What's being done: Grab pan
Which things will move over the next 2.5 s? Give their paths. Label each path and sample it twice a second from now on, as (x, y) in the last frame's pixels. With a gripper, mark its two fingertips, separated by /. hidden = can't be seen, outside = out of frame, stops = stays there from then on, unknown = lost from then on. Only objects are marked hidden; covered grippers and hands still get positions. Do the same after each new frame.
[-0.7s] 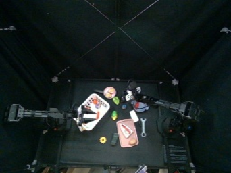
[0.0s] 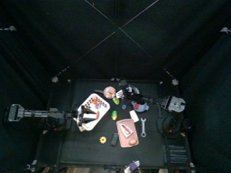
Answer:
robot's right gripper: (115, 92)/(120, 90) (113, 93)/(119, 91) (112, 94)/(118, 91) (114, 93)/(117, 92) (115, 91)/(116, 91) (116, 88)/(117, 88)

